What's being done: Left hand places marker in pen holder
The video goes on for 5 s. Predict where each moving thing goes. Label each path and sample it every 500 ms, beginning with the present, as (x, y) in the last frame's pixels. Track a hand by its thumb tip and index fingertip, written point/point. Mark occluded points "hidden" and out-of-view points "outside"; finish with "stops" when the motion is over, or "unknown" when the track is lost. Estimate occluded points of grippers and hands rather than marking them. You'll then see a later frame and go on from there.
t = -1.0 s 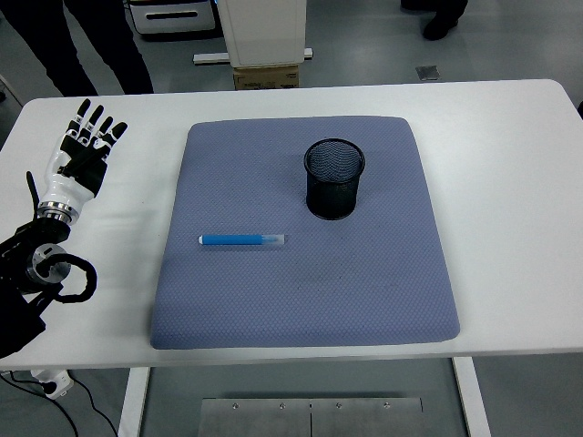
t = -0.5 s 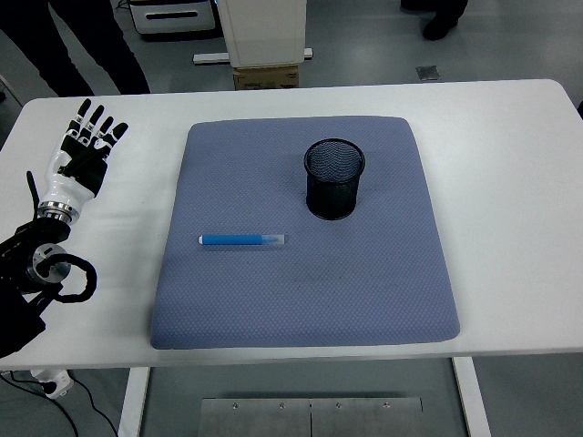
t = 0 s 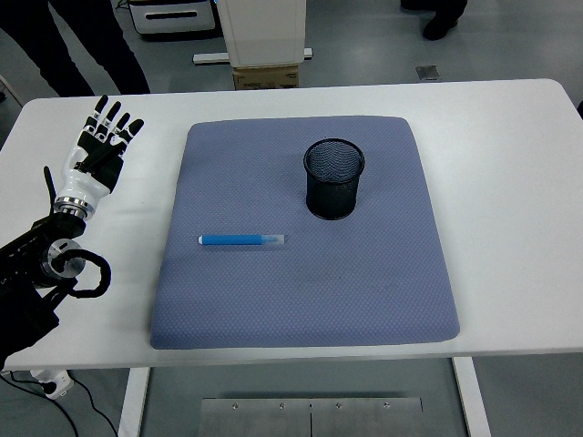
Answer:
black and white robot hand: (142, 121)/(106, 96) (200, 106)/(172, 54) (227, 179)/(233, 107) (229, 235)/(258, 162) (239, 255)/(277, 187) (244, 264)/(286, 197) (245, 261)/(285, 203) (247, 255)/(280, 218) (251, 248)/(275, 230) (251, 245)/(267, 239) (251, 244)/(266, 240)

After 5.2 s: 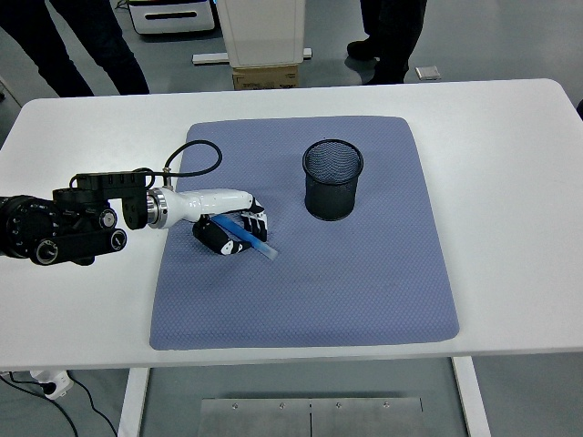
blue marker: (241, 235) (244, 227) (251, 209) (256, 170) (288, 138) (333, 120) (361, 118) (368, 126) (354, 147) (338, 173) (338, 176)
black and white robot hand: (251, 244)/(265, 240) (251, 238)/(265, 234) (258, 219)/(272, 214) (267, 180)/(279, 172) (299, 145)/(311, 135) (343, 125)/(353, 111) (368, 122)/(376, 106) (374, 130)/(379, 112) (377, 135)/(376, 103) (367, 113)/(349, 58) (295, 87)/(262, 28)

